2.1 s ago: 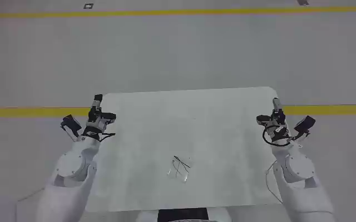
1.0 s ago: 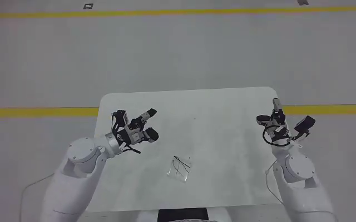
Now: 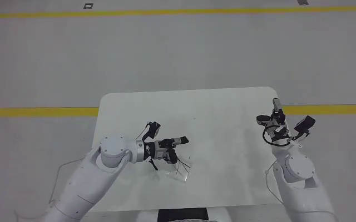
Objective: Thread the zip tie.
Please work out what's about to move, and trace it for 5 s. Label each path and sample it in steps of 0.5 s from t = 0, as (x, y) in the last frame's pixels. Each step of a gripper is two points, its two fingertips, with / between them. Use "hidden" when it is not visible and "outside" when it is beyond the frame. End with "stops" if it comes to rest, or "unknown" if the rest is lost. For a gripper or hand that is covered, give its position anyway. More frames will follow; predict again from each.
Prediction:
robot's left gripper: (176, 157)/(187, 138) (176, 164)/(194, 152) (175, 168)/(195, 159) (168, 162)/(192, 160) (170, 161)/(194, 161) (172, 161)/(196, 162) (170, 163)/(195, 167) (169, 161)/(195, 169) (163, 157)/(189, 171) (163, 156)/(189, 171) (166, 154)/(191, 173)

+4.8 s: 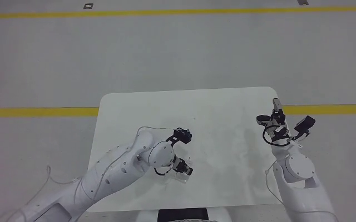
robot's left gripper: (167, 155)/(193, 174) (167, 154)/(192, 173) (169, 152)/(192, 175) (175, 157)/(191, 174) (176, 163)/(188, 174) (177, 164)/(186, 174) (177, 164)/(185, 172) (179, 162)/(187, 171) (176, 164)/(181, 169) (180, 165)/(180, 165) (184, 163)/(184, 164)

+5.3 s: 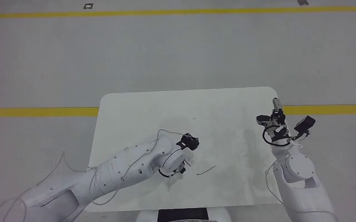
black zip tie: (179, 170) (177, 169) (178, 168) (179, 168) (179, 172) (179, 175) (170, 182) stops
robot's left gripper: (180, 167)/(180, 167) (180, 169)/(180, 170) (181, 169)/(181, 169) (177, 170)/(177, 170) (180, 176)/(180, 176) (181, 177)/(181, 177) (172, 184)/(172, 184) stops
robot's right gripper: (278, 96)/(262, 115) (278, 96)/(262, 115) (278, 96)/(262, 115) (278, 96)/(262, 115) (278, 96)/(262, 115) (278, 96)/(262, 115) (278, 96)/(262, 115) (278, 96)/(262, 115) (241, 102)/(235, 122) (228, 104)/(224, 123) (210, 114)/(209, 132)

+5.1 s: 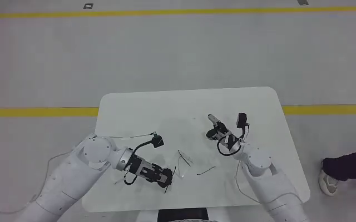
robot's left gripper: (172, 181)/(172, 181) (172, 181)/(172, 181) (174, 182)/(174, 182) (176, 188)/(176, 188) stops
robot's right gripper: (210, 114)/(209, 132) (208, 121)/(200, 144) (204, 126)/(195, 150) (203, 133)/(189, 162) (202, 134)/(188, 163) (200, 141)/(186, 167) (195, 147)/(183, 173) (185, 162)/(182, 172) (183, 167)/(179, 178) (179, 171)/(177, 177) (177, 172)/(176, 176)

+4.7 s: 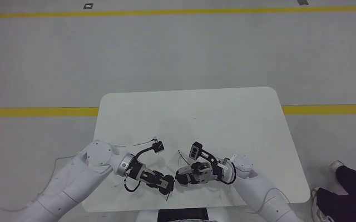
black zip tie: (172, 186) (172, 186) (172, 186) (173, 183) (177, 168) (187, 148) (187, 144) (187, 142) (183, 144) (181, 143) (179, 144)
robot's left gripper: (174, 188)/(174, 188) (174, 188)/(174, 188) (174, 188)/(174, 188) (174, 188)/(174, 188) (172, 180)/(174, 186) (171, 169)/(175, 174) (174, 159)/(176, 158) (171, 151)/(173, 146) (173, 145)/(173, 138) (176, 148)/(177, 141) (178, 148)/(178, 141)
robot's right gripper: (178, 172)/(176, 178) (176, 173)/(175, 176) (175, 175)/(175, 175) (176, 170)/(175, 171) (183, 153)/(182, 153) (192, 140)/(192, 141) (193, 136)/(192, 137) (194, 135)/(193, 135) (189, 137)/(189, 137) (187, 137)/(186, 137) (184, 138)/(184, 138)

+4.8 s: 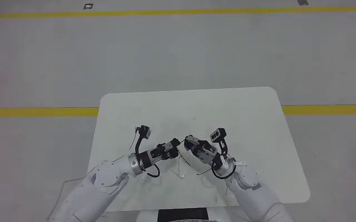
black zip tie: (180, 144) (178, 145) (177, 145) (177, 145) (176, 145) (175, 145) (175, 146) (173, 146) (172, 147) (158, 139) (153, 137)
robot's left gripper: (177, 148)/(178, 141) (178, 148)/(178, 141) (181, 147)/(182, 142) (182, 145)/(183, 142) (181, 144)/(182, 141) (181, 143)/(182, 141) (182, 143)/(182, 143) (180, 143)/(180, 143) (179, 144)/(179, 144) (164, 134)/(164, 134) (159, 132)/(159, 132)
robot's right gripper: (186, 137)/(185, 137) (183, 138)/(183, 139) (184, 138)/(183, 139) (183, 140)/(183, 140) (183, 140)/(183, 140) (183, 140)/(183, 141) (183, 141)/(183, 141) (189, 136)/(188, 141) (202, 135)/(198, 144) (202, 135)/(198, 144) (194, 147)/(199, 147)

